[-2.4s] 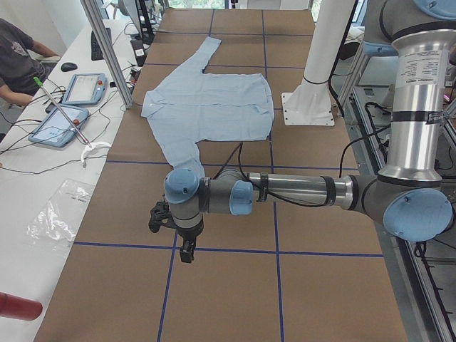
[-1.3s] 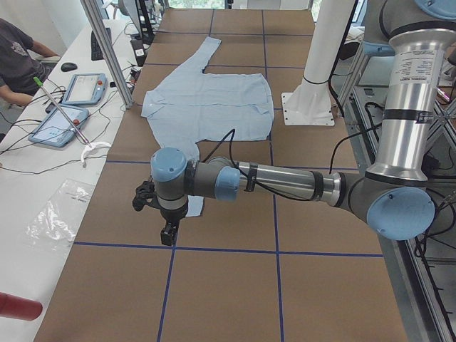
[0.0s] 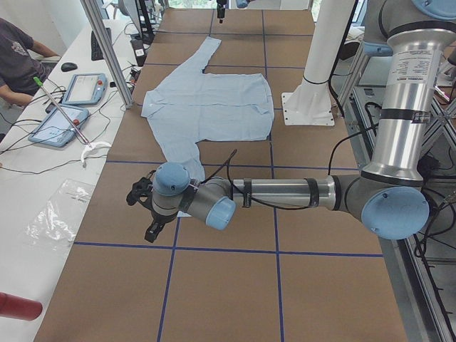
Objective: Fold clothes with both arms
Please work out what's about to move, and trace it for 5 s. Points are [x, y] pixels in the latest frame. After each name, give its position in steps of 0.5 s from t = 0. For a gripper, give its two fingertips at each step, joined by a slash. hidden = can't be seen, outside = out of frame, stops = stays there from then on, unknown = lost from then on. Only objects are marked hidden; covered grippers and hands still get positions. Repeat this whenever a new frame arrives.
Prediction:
robot's right gripper: [220, 25]/[217, 20] [213, 33]/[210, 28] [210, 36]/[207, 31] [211, 39]/[206, 33] [211, 40]/[207, 35] [209, 40]/[207, 37] [208, 39]/[207, 39] [205, 38]/[205, 38] [201, 37]/[201, 37] [200, 51]/[200, 50] [199, 67]/[199, 67]

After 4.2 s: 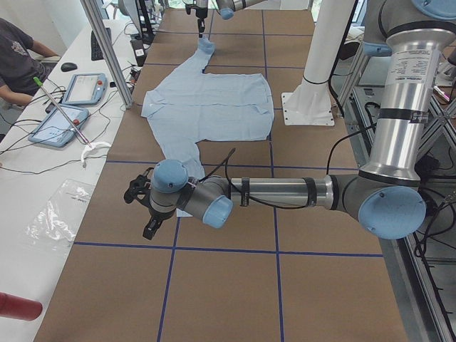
robot's left gripper: [152, 234]/[166, 212] [153, 237]/[166, 214] [155, 245]/[168, 222] [155, 250]/[169, 227] [155, 250]/[168, 227] [155, 251]/[168, 228] [155, 251]/[168, 228] [156, 241]/[167, 218] [174, 219]/[178, 199] [192, 211]/[191, 192] [196, 215]/[195, 199]
robot's right gripper: [201, 41]/[200, 41] [200, 59]/[200, 59] [197, 70]/[197, 70] [185, 82]/[185, 82] [177, 96]/[177, 96] [175, 106]/[175, 106] [175, 110]/[177, 106] [177, 108]/[179, 101] [184, 91]/[187, 82] [195, 74]/[195, 65] [197, 71]/[197, 62]

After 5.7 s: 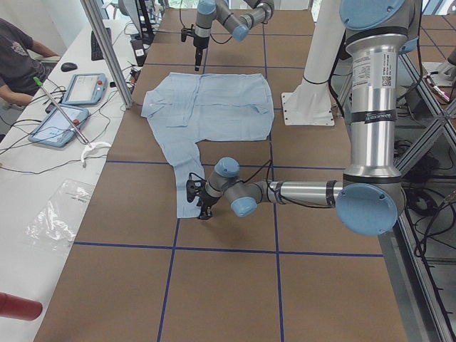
light blue shirt: [202, 120] [202, 120] [202, 119] [203, 117] [204, 113] [206, 109] stops
robot's left gripper: [199, 218]/[198, 206] [199, 216]/[198, 209] [197, 208]/[197, 208] [195, 184]/[195, 184] [185, 136]/[185, 136] [184, 85]/[184, 85] [194, 65]/[194, 65] [195, 73]/[195, 73] [207, 76]/[206, 74] [218, 83]/[214, 70] [223, 90]/[220, 75]
robot's right gripper: [197, 71]/[197, 62] [197, 71]/[197, 62] [198, 71]/[198, 62] [200, 66]/[201, 57] [205, 57]/[204, 49] [212, 46]/[209, 38] [215, 44]/[212, 36] [215, 44]/[212, 36] [213, 47]/[210, 40] [213, 48]/[210, 41] [214, 51]/[212, 44]

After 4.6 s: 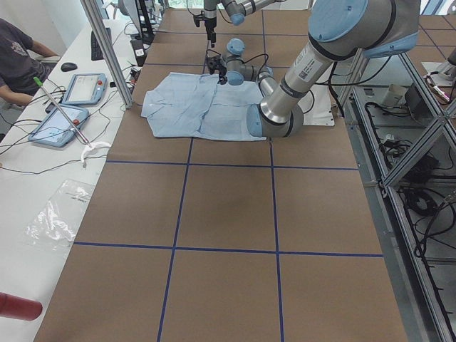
robot's left gripper: [219, 84]/[215, 70] [225, 94]/[222, 79] [232, 106]/[231, 91] [235, 108]/[234, 93] [236, 108]/[234, 93] [236, 108]/[234, 94] [235, 109]/[234, 94] [235, 109]/[234, 94] [235, 110]/[234, 95] [245, 125]/[243, 111] [264, 139]/[261, 127]
robot's right gripper: [213, 48]/[210, 41] [217, 54]/[215, 48] [233, 63]/[231, 58] [252, 74]/[251, 68] [259, 77]/[258, 70] [260, 77]/[259, 73] [260, 77]/[260, 74] [261, 77]/[260, 75] [261, 75]/[261, 75] [261, 73]/[261, 73] [260, 72]/[260, 72]

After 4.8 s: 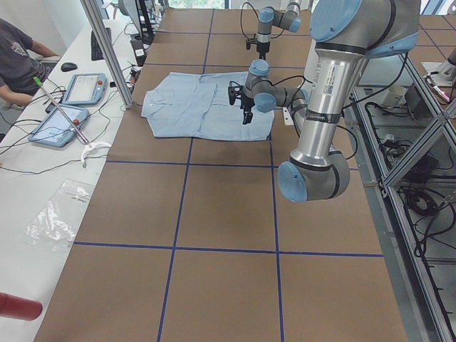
robot's left gripper: [257, 134]/[254, 121] [268, 141]/[265, 129] [270, 141]/[267, 130] [268, 142]/[266, 132] [265, 142]/[263, 133] [265, 141]/[263, 133] [264, 140]/[263, 134] [264, 137]/[263, 135] [261, 132]/[261, 132] [253, 126]/[253, 126] [252, 127]/[252, 127]
robot's right gripper: [260, 72]/[260, 72] [259, 71]/[259, 71] [258, 70]/[258, 70] [257, 69]/[257, 69] [257, 69]/[257, 69] [257, 69]/[257, 69] [256, 68]/[256, 68] [255, 68]/[255, 68] [254, 67]/[254, 67] [250, 63]/[250, 63] [246, 59]/[246, 59]

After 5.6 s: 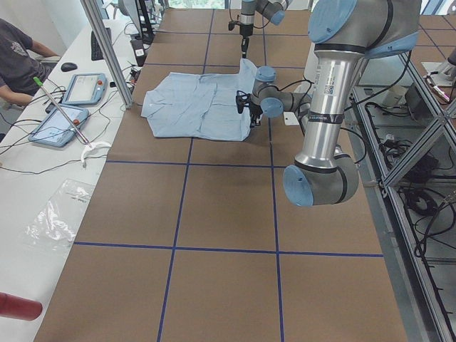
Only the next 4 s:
light blue shirt: [204, 105] [202, 104] [201, 104] [198, 104] [194, 104] [190, 104] [186, 103] [183, 102] [180, 101]
robot's left gripper: [251, 127]/[251, 127] [249, 123]/[249, 123] [250, 121]/[250, 121] [245, 116]/[245, 115] [225, 114]/[225, 114] [205, 111]/[205, 111] [188, 114]/[188, 113] [177, 114]/[177, 114] [165, 120]/[165, 120]
robot's right gripper: [244, 58]/[244, 58] [244, 58]/[244, 58] [242, 56]/[242, 56] [234, 54]/[234, 54] [220, 52]/[220, 52] [204, 50]/[204, 50] [194, 49]/[194, 49] [185, 48]/[185, 48] [178, 52]/[178, 52]

